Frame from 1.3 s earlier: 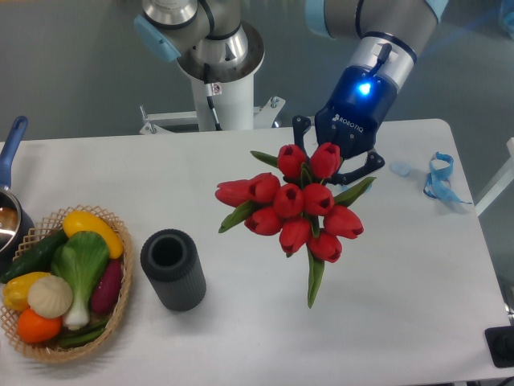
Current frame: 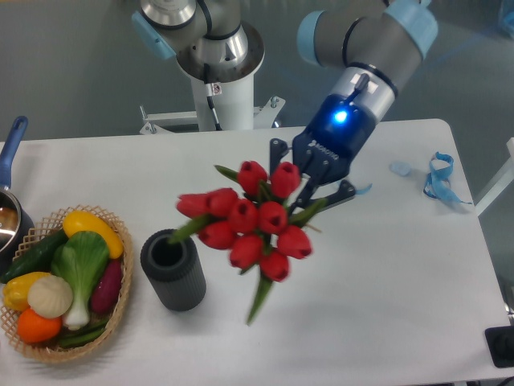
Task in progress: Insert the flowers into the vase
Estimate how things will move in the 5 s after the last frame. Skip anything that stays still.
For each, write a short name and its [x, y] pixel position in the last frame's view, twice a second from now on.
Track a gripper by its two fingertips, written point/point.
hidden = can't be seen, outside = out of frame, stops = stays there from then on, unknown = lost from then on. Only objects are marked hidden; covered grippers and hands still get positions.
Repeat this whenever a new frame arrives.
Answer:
red tulip bouquet: [255, 223] [192, 185] [146, 168] [121, 178] [106, 194] [127, 226] [136, 236] [138, 235] stops
gripper: [279, 229]/[271, 224] [213, 202]/[208, 196] [161, 197]/[157, 190] [125, 199]/[121, 192] [133, 219]/[129, 212] [153, 247]/[149, 240] [160, 255]/[155, 247] [179, 267]/[157, 230] [221, 258]/[192, 222] [340, 217]/[297, 196] [436, 132]/[382, 129]

